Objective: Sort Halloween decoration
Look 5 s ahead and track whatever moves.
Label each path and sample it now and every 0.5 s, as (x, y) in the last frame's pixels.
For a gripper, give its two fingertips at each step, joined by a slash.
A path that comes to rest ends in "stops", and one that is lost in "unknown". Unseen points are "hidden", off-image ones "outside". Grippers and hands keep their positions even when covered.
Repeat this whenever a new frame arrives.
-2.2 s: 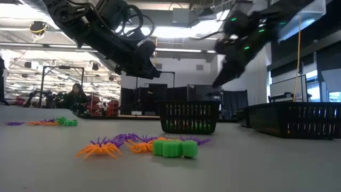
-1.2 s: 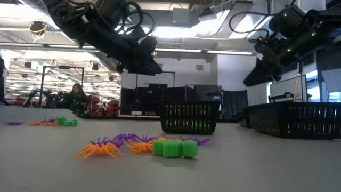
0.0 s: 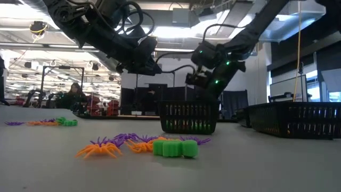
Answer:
orange toy spider: hidden hidden hidden hidden hidden hidden (208, 91) (252, 81) hidden (295, 131) (295, 131)
robot's right gripper: (190, 122)/(191, 120) (188, 128)/(188, 127) (203, 112)/(203, 112) (201, 111)/(201, 111) (195, 128)/(197, 128) (196, 127)/(196, 127) (212, 91)/(212, 91) (259, 82)/(259, 82) (278, 101)/(275, 102) (214, 67)/(215, 69) (192, 95)/(194, 96)

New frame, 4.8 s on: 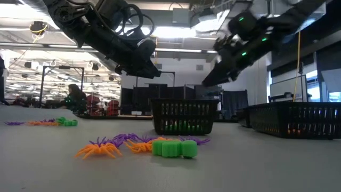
green toy figure: hidden hidden hidden hidden hidden (190, 80) (184, 107) (184, 126) stops
robot's left gripper: (154, 77)/(160, 75) (154, 77)/(159, 76) (154, 78)/(159, 76) (154, 77)/(159, 76) (153, 79)/(158, 78) (149, 82)/(155, 82) (149, 82)/(155, 81) (149, 82)/(154, 82) (150, 80)/(155, 80) stops
robot's right gripper: (202, 85)/(204, 87) (181, 109)/(183, 108) (183, 124)/(186, 122) (188, 124)/(188, 123) (201, 97)/(202, 98) (196, 79)/(195, 80) (192, 87)/(188, 87) (190, 67)/(191, 69) (187, 97)/(190, 98) (181, 118)/(184, 118) (186, 125)/(187, 125)

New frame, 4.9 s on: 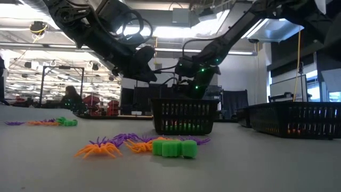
orange toy spider: (295, 131) (298, 131) (300, 131) stops
orange toy spider: hidden hidden hidden (230, 83) (265, 106) (299, 129) stops
robot's left gripper: (151, 81)/(156, 80) (150, 81)/(155, 81) (149, 83)/(155, 82) (149, 84)/(154, 83) (149, 83)/(155, 82) (150, 82)/(155, 81) (154, 72)/(159, 71) (143, 56)/(147, 53) (134, 48)/(138, 44) (134, 49)/(138, 45) (133, 53)/(137, 49)
robot's right gripper: (184, 125)/(185, 124) (191, 123)/(191, 123) (198, 94)/(198, 94) (240, 82)/(240, 82) (291, 98)/(289, 100) (230, 68)/(229, 71) (208, 74)/(209, 77) (184, 95)/(186, 96) (180, 114)/(183, 114) (181, 125)/(183, 125) (187, 124)/(188, 124)

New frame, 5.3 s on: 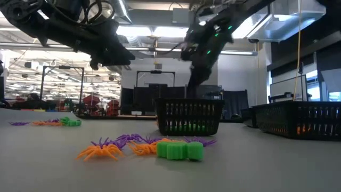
orange toy spider: (160, 123) (160, 123) (160, 123) hidden hidden hidden (170, 82) (172, 71) (178, 68) stops
robot's left gripper: (131, 62)/(135, 58) (150, 83)/(155, 82) (151, 110)/(155, 109) (151, 125)/(154, 125) (154, 126)/(154, 126) (162, 106)/(162, 106) (163, 80)/(163, 80) (168, 72)/(168, 72) (177, 66)/(177, 66) stops
robot's right gripper: (189, 91)/(189, 91) (214, 74)/(214, 74) (218, 62)/(218, 62) (218, 61)/(218, 62) (218, 64)/(218, 64) (216, 65)/(216, 65) (193, 64)/(193, 65) (183, 57)/(183, 67) (178, 56)/(178, 67) (180, 69)/(181, 79) (185, 62)/(183, 74)

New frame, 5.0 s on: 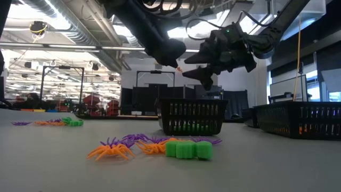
orange toy spider: (179, 69) (181, 68) (184, 66) (181, 61) (181, 63) (182, 66) (196, 66) (232, 78) (256, 85) hidden hidden
robot's left gripper: (176, 65)/(176, 65) (179, 63)/(179, 63) (181, 63)/(181, 63) (178, 65)/(178, 65) (177, 67)/(177, 67) (174, 68)/(176, 70) (160, 52)/(164, 53) (150, 57)/(154, 54) (151, 55)/(154, 52) (151, 54)/(155, 51) (155, 56)/(157, 52)
robot's right gripper: (185, 62)/(183, 74) (183, 62)/(181, 74) (184, 56)/(181, 68) (184, 61)/(184, 61) (184, 62)/(184, 62) (186, 65)/(186, 65) (196, 61)/(196, 61) (231, 75)/(231, 75) (282, 87)/(282, 87) (290, 90)/(284, 95) (323, 87)/(314, 94)

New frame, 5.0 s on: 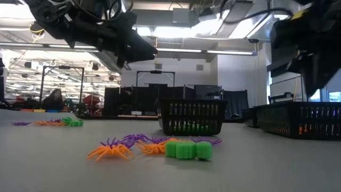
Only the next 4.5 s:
robot's right gripper: (323, 87)/(314, 94) outside outside outside outside outside outside outside outside outside

